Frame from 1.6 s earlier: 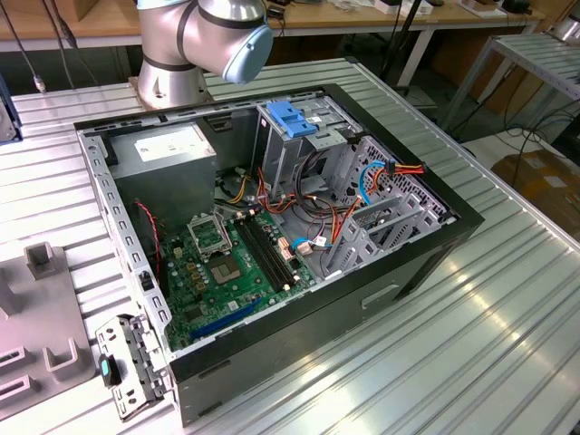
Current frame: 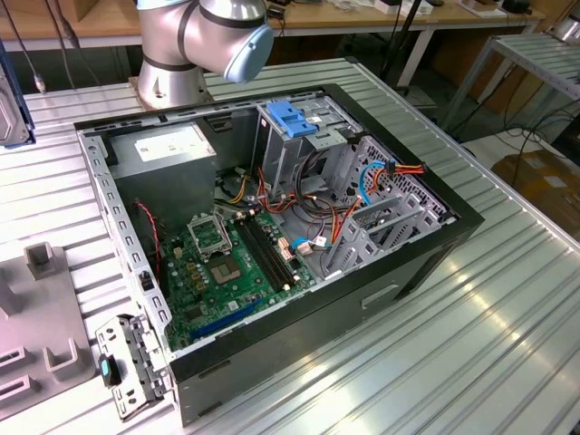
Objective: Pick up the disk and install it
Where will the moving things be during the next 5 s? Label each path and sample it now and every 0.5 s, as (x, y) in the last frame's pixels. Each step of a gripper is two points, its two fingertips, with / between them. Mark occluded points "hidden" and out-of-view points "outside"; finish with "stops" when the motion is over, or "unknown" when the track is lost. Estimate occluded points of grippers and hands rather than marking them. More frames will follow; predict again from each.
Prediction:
hard disk in blue caddy: (11, 98) (14, 94) (16, 91) (19, 88) (22, 84) (25, 88) (33, 88) (41, 88) (49, 87) (57, 85) (65, 84)
gripper: outside outside outside outside outside outside outside outside outside outside (6, 50)/(11, 71)

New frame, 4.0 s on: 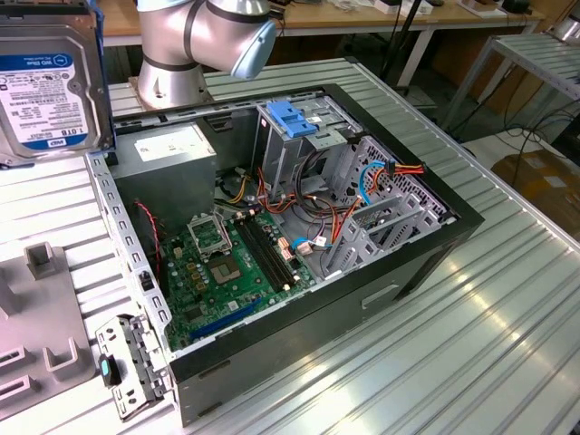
hard disk in blue caddy: (49, 87) (57, 85) (65, 84) (73, 82) (82, 81) (92, 80) (101, 79) (110, 78) (117, 78) (123, 82) (132, 84)
gripper: outside outside (6, 50)/(11, 71) (25, 49)/(31, 69) (36, 48)/(42, 68) (49, 47)/(55, 67) (61, 47)/(68, 65) (72, 46)/(80, 64) (80, 46)/(88, 64) (85, 49)/(93, 68) (90, 53)/(99, 72)

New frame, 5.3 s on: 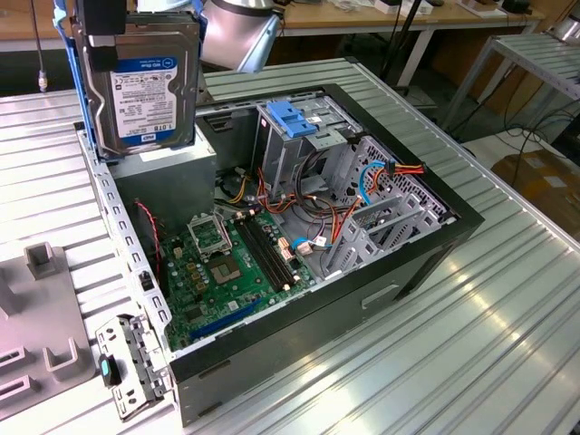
hard disk in blue caddy: (138, 85) (152, 85) (176, 84) (191, 83) (197, 83) (200, 83) (200, 83) (202, 85) (204, 87) (206, 90) (207, 91)
gripper: (101, 54)/(109, 72) (118, 54)/(127, 72) (140, 53)/(149, 71) (158, 53)/(168, 70) (165, 53)/(175, 70) (166, 53)/(176, 70) (166, 53)/(176, 70) (167, 55)/(178, 73) (169, 58)/(180, 76) (171, 60)/(181, 77) (172, 62)/(183, 79)

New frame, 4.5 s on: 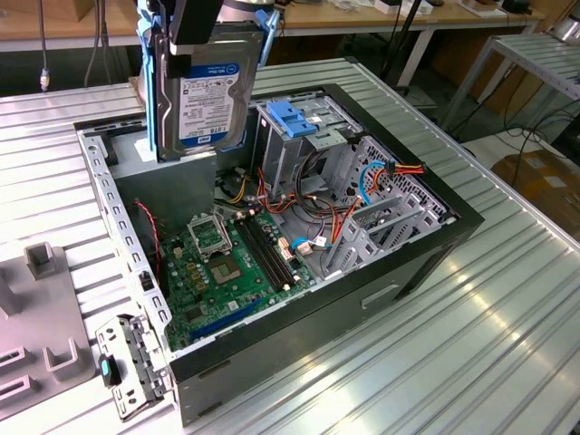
hard disk in blue caddy: (206, 90) (207, 91) (208, 93) (210, 95) (211, 97) (213, 99) (215, 101) (217, 105) (219, 109) (222, 113) (228, 114)
gripper: (171, 60)/(181, 77) (172, 62)/(183, 79) (173, 63)/(184, 81) (174, 65)/(185, 83) (176, 67)/(187, 85) (178, 70)/(189, 88) (180, 72)/(191, 91) (182, 75)/(193, 94) (185, 79)/(196, 98) (188, 83)/(200, 103) (191, 86)/(203, 106)

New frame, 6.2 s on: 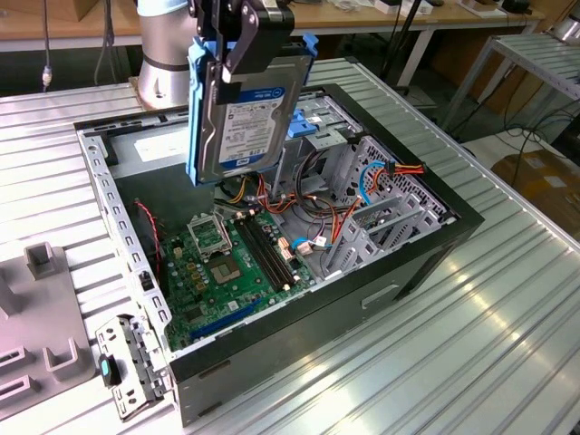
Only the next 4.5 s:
hard disk in blue caddy: (247, 112) (256, 111) (258, 111) (258, 111) (260, 113) (262, 115) (263, 116) (265, 118) stops
gripper: (217, 83)/(230, 102) (227, 82)/(240, 100) (229, 81)/(242, 100) (229, 82)/(242, 100) (232, 85)/(245, 104) (235, 88)/(248, 108) (235, 88)/(248, 108) (235, 88)/(248, 108) (236, 90)/(249, 109) (240, 94)/(253, 114)

